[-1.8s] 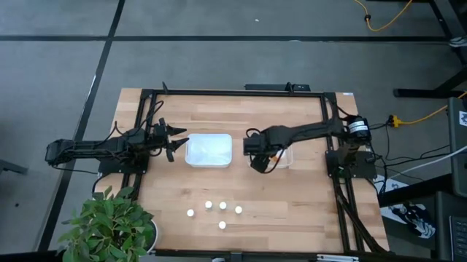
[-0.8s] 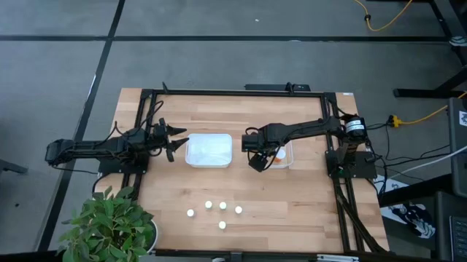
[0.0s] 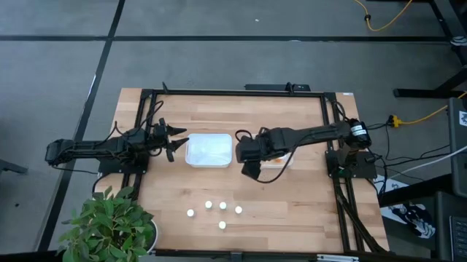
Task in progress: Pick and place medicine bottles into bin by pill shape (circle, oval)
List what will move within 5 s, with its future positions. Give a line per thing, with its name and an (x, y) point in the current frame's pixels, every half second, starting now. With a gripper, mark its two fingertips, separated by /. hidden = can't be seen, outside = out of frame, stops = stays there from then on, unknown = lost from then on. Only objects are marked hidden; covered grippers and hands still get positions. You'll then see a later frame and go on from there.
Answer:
robot's right gripper: (249, 161)/(254, 149) (232, 155)/(240, 143) (233, 159)/(239, 148) (229, 165)/(233, 153) (229, 166)/(233, 155) (229, 167)/(233, 156) (226, 167)/(230, 156) (227, 167)/(231, 156) (226, 173)/(228, 160) (216, 174)/(218, 161) (238, 188)/(240, 175)

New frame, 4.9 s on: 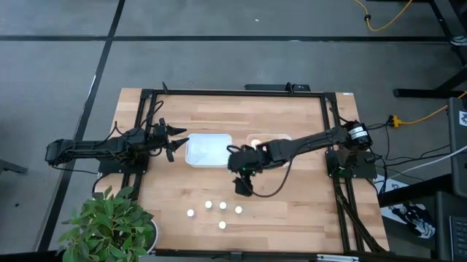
robot's right gripper: (233, 183)/(235, 170) (249, 205)/(250, 192) (251, 213)/(256, 199) (256, 222)/(260, 208) (251, 216)/(255, 203) (244, 216)/(246, 203) (239, 216)/(240, 203) (238, 215)/(239, 203) (237, 213)/(238, 206) (220, 180)/(221, 173) (213, 149)/(215, 144)

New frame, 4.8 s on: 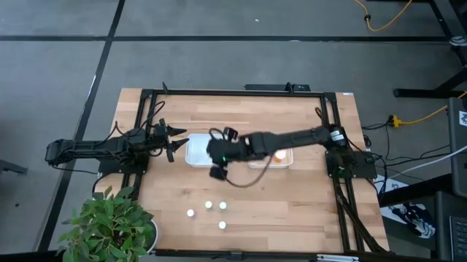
robot's right gripper: (211, 157)/(213, 151) (215, 149)/(217, 145) (216, 149)/(219, 144) (216, 150)/(220, 142) (211, 146)/(215, 137) (220, 204)/(221, 193) (232, 211)/(233, 200) (228, 210)/(227, 199) (223, 211)/(222, 200) (222, 210)/(221, 202) (218, 208)/(218, 202)

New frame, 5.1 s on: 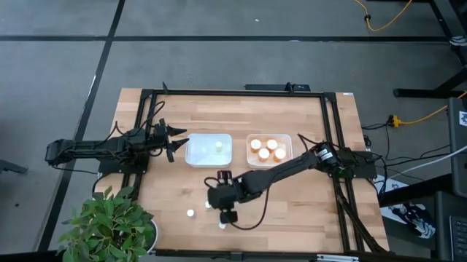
robot's right gripper: (217, 202)/(216, 196) (204, 161)/(205, 155) (204, 148)/(206, 143) (205, 146)/(207, 141) (206, 148)/(207, 143) (206, 148)/(207, 143) (205, 149)/(207, 142) (204, 146)/(206, 138) (209, 159)/(213, 150) (231, 214)/(232, 203) (231, 215)/(233, 204)

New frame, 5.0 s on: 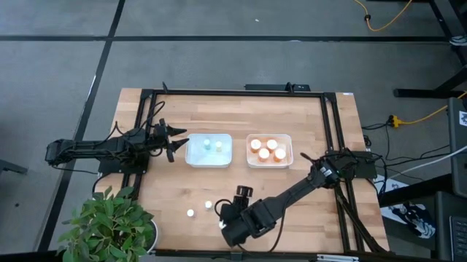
robot's right gripper: (231, 215)/(233, 204) (228, 224)/(229, 212) (233, 235)/(233, 224) (233, 234)/(234, 221) (232, 230)/(230, 216) (227, 230)/(224, 217) (223, 232)/(220, 219) (223, 232)/(219, 219) (222, 229)/(220, 222) (223, 202)/(222, 196) (210, 161)/(211, 156)

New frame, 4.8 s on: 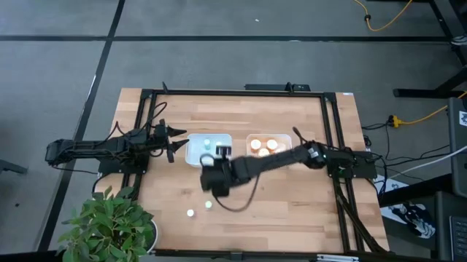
robot's right gripper: (215, 171)/(215, 165) (212, 158)/(213, 153) (210, 160)/(211, 155) (215, 157)/(218, 152) (217, 157)/(220, 152) (216, 156)/(219, 152) (216, 158)/(220, 152) (215, 158)/(219, 151) (214, 158)/(219, 151) (209, 154)/(215, 147) (218, 193)/(222, 184)

